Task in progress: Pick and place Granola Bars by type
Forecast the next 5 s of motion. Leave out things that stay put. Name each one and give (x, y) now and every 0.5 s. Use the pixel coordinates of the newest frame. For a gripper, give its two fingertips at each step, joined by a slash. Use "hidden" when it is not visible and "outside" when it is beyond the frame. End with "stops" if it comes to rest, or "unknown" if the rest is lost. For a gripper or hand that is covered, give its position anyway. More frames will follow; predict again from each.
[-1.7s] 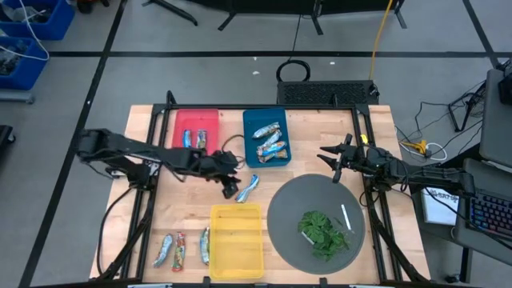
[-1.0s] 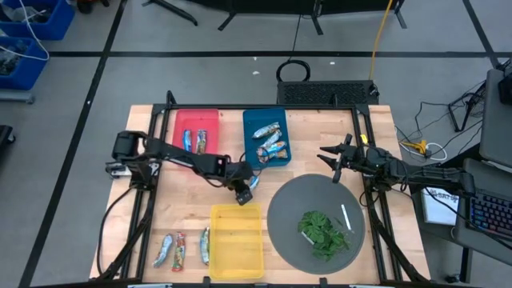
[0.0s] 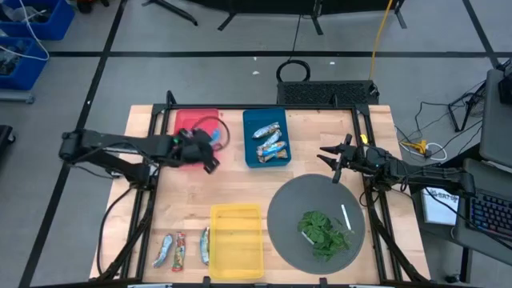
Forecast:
pale blue granola bar: (163, 250) (163, 250) (163, 250) (163, 250) (163, 250) (163, 250) (163, 250) (167, 250) (177, 237) (191, 221) (208, 228)
robot's left gripper: (209, 145)/(210, 145) (201, 134)/(201, 134) (199, 133)/(202, 135) (218, 163)/(217, 169) (182, 223)/(182, 229) (168, 237)/(172, 241) (163, 241)/(168, 245) (166, 238)/(171, 242) (169, 231)/(170, 232) (202, 208)/(202, 209) (233, 225)/(233, 226)

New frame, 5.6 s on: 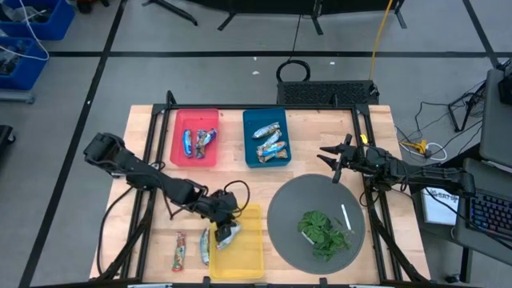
red and green granola bar: (179, 252) (179, 252) (179, 252) (179, 252) (179, 252) (179, 252) (181, 250) (190, 241) (202, 226) (231, 225) (240, 230)
robot's left gripper: (236, 220)/(237, 226) (190, 230)/(193, 234) (184, 238)/(188, 241) (181, 239)/(185, 241) (181, 237)/(185, 240) (181, 237)/(185, 240) (180, 237)/(187, 242) (189, 234)/(189, 234) (211, 219)/(211, 219) (238, 229)/(239, 231) (209, 223)/(216, 234)

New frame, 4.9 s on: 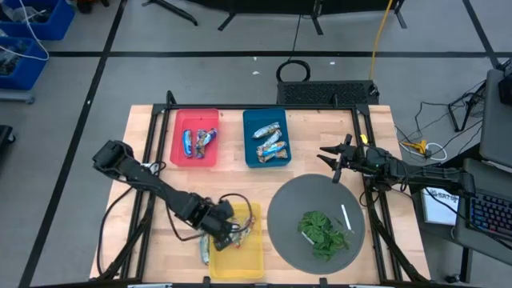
pale blue granola bar: (229, 235) (210, 232) (209, 233) (209, 233) (209, 233) (209, 233) (209, 233) (209, 233) hidden hidden (208, 234)
red and green granola bar: (244, 230) (226, 226) (226, 226) (226, 226) (226, 226) (226, 226) (226, 226) (226, 226) (226, 226) hidden (226, 226)
silver and green granola bar: (206, 246) (184, 248) hidden (185, 248) (185, 248) (186, 248) (186, 248) (207, 241) (218, 234) hidden (218, 234)
yellow tray: (236, 241) (216, 237) stops
robot's left gripper: (223, 222)/(228, 233) (197, 226)/(205, 235) (190, 237)/(195, 243) (177, 248)/(182, 251) (169, 243)/(180, 246) (179, 246)/(184, 248) (182, 243)/(182, 243) (215, 240)/(215, 240) (219, 228)/(222, 234) (240, 223)/(241, 232) (246, 198)/(245, 206)

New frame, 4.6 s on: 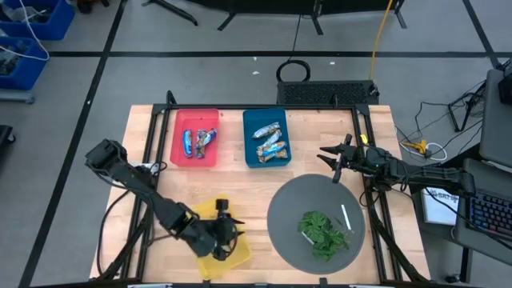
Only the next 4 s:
robot's left gripper: (245, 223)/(245, 231) (239, 189)/(239, 197) (215, 174)/(215, 182) (214, 165)/(214, 172) (211, 159)/(211, 166) (210, 157)/(211, 164) (207, 152)/(209, 158) (202, 148)/(204, 154) (201, 147)/(203, 153)

